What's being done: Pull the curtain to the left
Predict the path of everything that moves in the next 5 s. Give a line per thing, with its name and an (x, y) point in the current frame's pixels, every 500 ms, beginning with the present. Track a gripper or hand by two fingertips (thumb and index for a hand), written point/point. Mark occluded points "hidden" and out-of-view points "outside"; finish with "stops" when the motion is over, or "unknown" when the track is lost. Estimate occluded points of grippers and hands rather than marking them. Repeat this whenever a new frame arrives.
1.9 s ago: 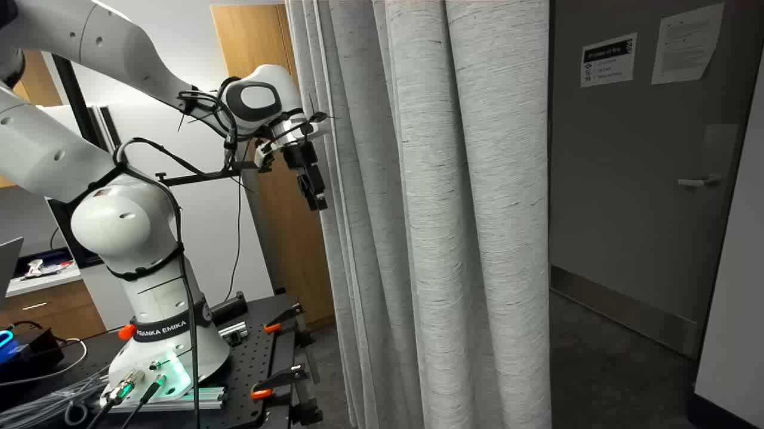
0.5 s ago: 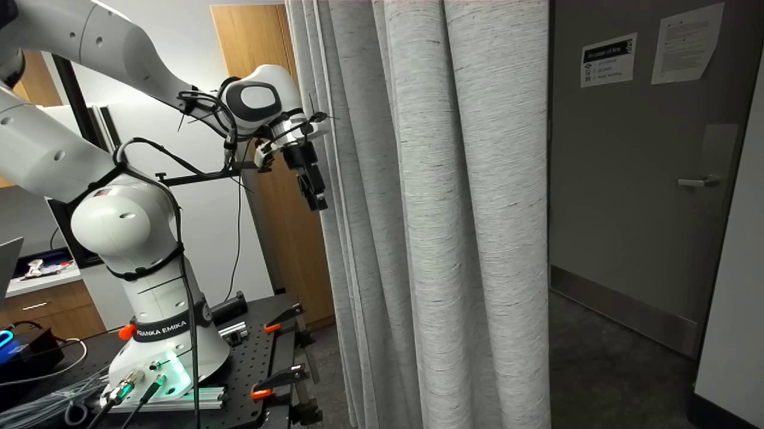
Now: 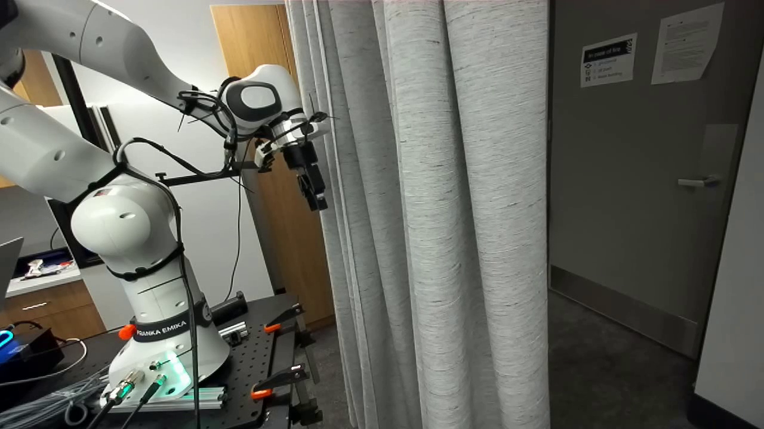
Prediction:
gripper: (324, 208)/(316, 210) (329, 201)/(323, 202) (351, 187)/(346, 187) (351, 187)/(346, 187) (351, 194)/(348, 193) (346, 206)/(349, 205) (350, 193)/(362, 198) (349, 192)/(362, 197) (349, 192)/(362, 197) (356, 194)/(366, 198) (376, 195)/(385, 194)

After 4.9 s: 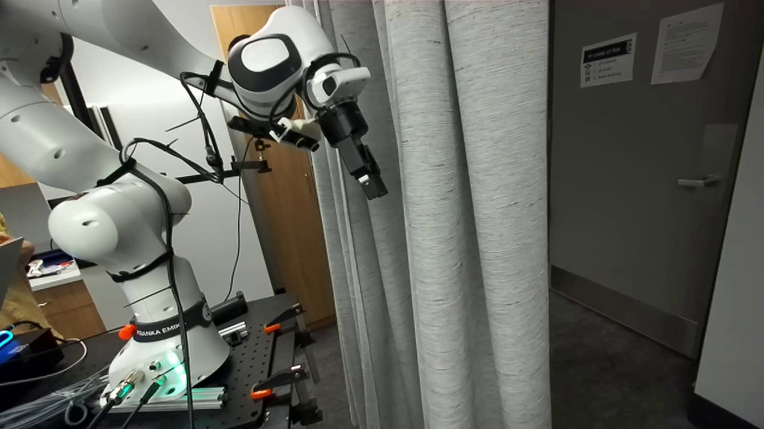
grey curtain: (434, 205) (434, 205) (434, 205) (434, 205) (437, 206) (443, 207) (448, 207) (438, 208) (421, 209) (403, 209) (383, 211)
human hand on the right: outside outside outside outside outside (4, 163)/(16, 169) (19, 161)/(33, 160) (28, 163)/(42, 157) (27, 168)/(40, 163) (27, 173)/(37, 168) (35, 181)/(46, 176)
gripper: (376, 196)/(383, 195) (379, 173)/(392, 176) (408, 112)/(424, 122) (427, 44)/(444, 63) outside/(454, 12) outside/(469, 9) (469, 29)/(469, 29) (448, 45)/(447, 45) (430, 45)/(430, 45) (406, 53)/(405, 53) (369, 70)/(369, 70)

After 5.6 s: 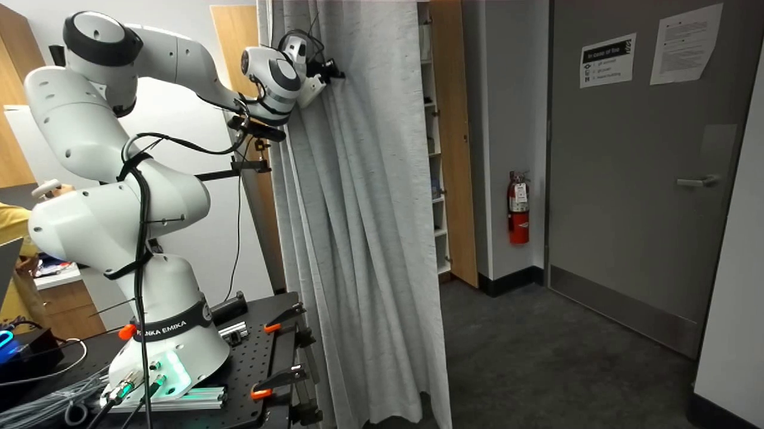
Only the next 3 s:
grey curtain: (357, 212) (353, 210) (357, 212) (376, 212) (389, 214) (385, 213) (380, 209)
human hand on the right: (51, 191)/(63, 186) (65, 188)/(79, 183) (61, 184)/(76, 182) (54, 183)/(65, 179) (53, 181)/(63, 178) (42, 180)/(56, 178) (24, 180)/(42, 179)
human hand on the left: outside (22, 253)/(32, 257) (24, 254)/(34, 260) (26, 254)/(38, 261) (30, 254)/(45, 263) (37, 258)/(54, 262) outside
gripper: (342, 76)/(342, 76) (345, 75)/(344, 75) (353, 75)/(353, 76) (360, 77)/(360, 77) stops

